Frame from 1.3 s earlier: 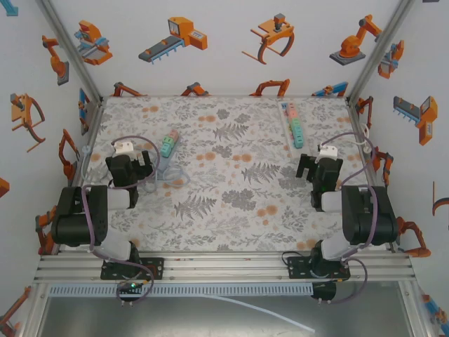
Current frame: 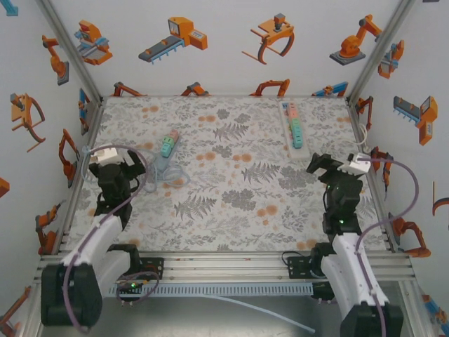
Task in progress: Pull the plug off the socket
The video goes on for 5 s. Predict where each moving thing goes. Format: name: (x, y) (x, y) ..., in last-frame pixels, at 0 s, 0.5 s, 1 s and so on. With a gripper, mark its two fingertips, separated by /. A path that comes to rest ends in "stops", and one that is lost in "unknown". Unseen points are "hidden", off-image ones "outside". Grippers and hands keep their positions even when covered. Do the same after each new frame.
blue-grey power strip: (168, 153) (168, 153) (168, 153) (172, 157) (192, 175) (212, 193) (220, 201) stops
pink plug: (174, 134) (174, 134) (174, 134) (179, 139) (203, 162) (227, 185) (238, 195) (237, 196) hidden hidden hidden
light green plug: (169, 141) hidden hidden hidden hidden hidden (227, 197) stops
robot's left gripper: (107, 157)/(132, 149) (129, 121)/(154, 115) (153, 145)/(175, 145) (163, 144)/(173, 145) (170, 148)/(179, 150) (219, 180)/(223, 188) (227, 192)/(229, 205) (225, 175)/(230, 197) (179, 153)/(205, 153) (175, 183)/(199, 176) (182, 190)/(201, 185)
robot's right gripper: (324, 148)/(347, 158) (255, 142)/(274, 143) (224, 160)/(244, 155) (223, 158)/(243, 153) (225, 154)/(245, 149) (263, 145)/(291, 143) (294, 147)/(323, 151) (290, 146)/(320, 148) (245, 169)/(262, 146) (234, 197)/(236, 176) (226, 199)/(227, 186)

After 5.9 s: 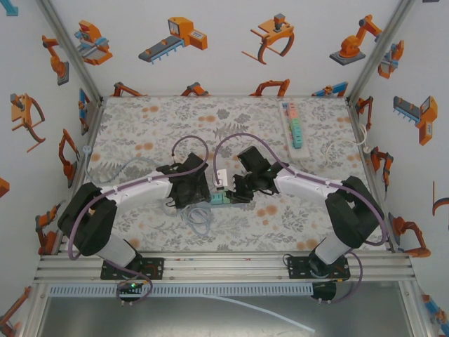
pink plug: hidden hidden hidden hidden hidden hidden (232, 173) (238, 185) (247, 206) (243, 215) (240, 217)
robot's left gripper: (188, 195)/(204, 190) (190, 195)/(206, 190) (191, 195)/(205, 190) (191, 195)/(205, 190) (191, 195)/(205, 190) (191, 195)/(205, 191) (188, 192)/(203, 188) (176, 172)/(195, 169) (169, 177)/(187, 197) (184, 203)/(190, 232) (183, 202)/(190, 231)
robot's right gripper: (224, 200)/(224, 192) (224, 200)/(224, 192) (224, 200)/(224, 193) (224, 202)/(224, 194) (224, 202)/(224, 194) (222, 198)/(222, 191) (222, 178)/(224, 170) (239, 163)/(245, 160) (256, 192)/(261, 194) (247, 199)/(251, 202) (243, 201)/(249, 205)

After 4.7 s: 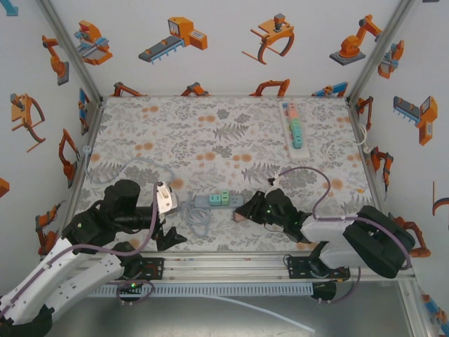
robot's left gripper: (184, 203)/(190, 232) (182, 201)/(189, 230) (178, 195)/(189, 222) (160, 179)/(185, 187) (169, 185)/(194, 183) (181, 188)/(204, 184) (187, 192)/(205, 190) (188, 195)/(204, 193) (190, 194)/(206, 191) (192, 191)/(208, 188) (194, 190)/(209, 186)
robot's right gripper: (243, 200)/(248, 202) (245, 201)/(252, 206) (257, 195)/(268, 197) (246, 186)/(257, 174) (222, 200)/(225, 181) (216, 204)/(217, 188) (216, 202)/(216, 192) (215, 202)/(216, 192) (217, 201)/(218, 191) stops

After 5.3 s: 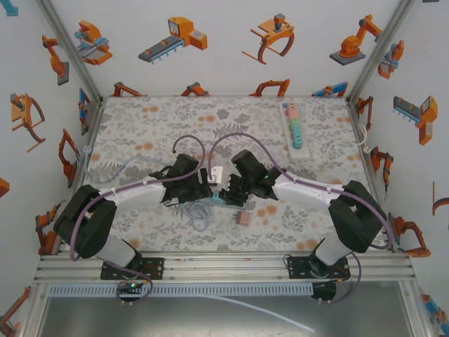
robot's right gripper: (218, 198)/(220, 188) (220, 196)/(222, 186) (223, 198)/(225, 187) (224, 196)/(227, 186) (225, 196)/(228, 186) (226, 196)/(228, 186) (224, 192)/(227, 182) (223, 190)/(227, 175) (223, 193)/(227, 182) (225, 199)/(229, 187) (224, 196)/(227, 186)

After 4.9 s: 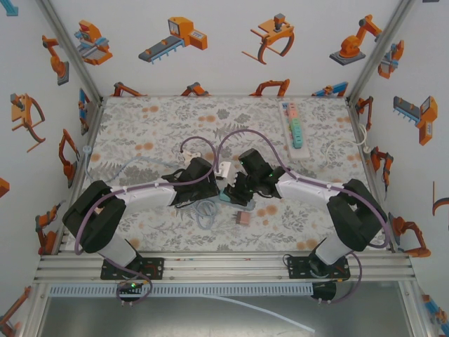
robot's left gripper: (203, 186)/(216, 183) (203, 186)/(216, 183) (203, 186)/(216, 183) (206, 185)/(218, 182) (209, 184)/(220, 181) stops
robot's right gripper: (224, 196)/(227, 186) (224, 198)/(228, 187) (225, 197)/(228, 188) (227, 198)/(230, 189) (229, 197)/(233, 188) (230, 197)/(235, 188) (226, 194)/(232, 182) (231, 198)/(236, 189) stops

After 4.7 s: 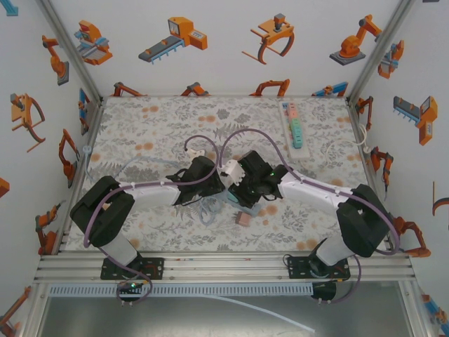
blue-grey power strip: (237, 201) (237, 201) (238, 201) (239, 201) (240, 203) (241, 202) (241, 201) (240, 203) (236, 205) (233, 208) (232, 209)
robot's left gripper: (212, 182)/(221, 180) (212, 182)/(221, 180) (213, 181)/(222, 179) (215, 182)/(223, 180) (220, 180)/(229, 180) (220, 180)/(229, 179) (220, 178)/(228, 178) (220, 179)/(229, 179) (216, 184)/(230, 184) (192, 181)/(214, 182) (146, 184)/(170, 190)
robot's right gripper: (234, 195)/(239, 187) (233, 196)/(239, 188) (234, 194)/(240, 186) (233, 197)/(239, 189) (234, 196)/(242, 189) (233, 193)/(241, 187) (233, 191)/(240, 184) (233, 181)/(241, 174) (245, 183)/(254, 176) (227, 196)/(236, 188) (204, 226)/(212, 218)

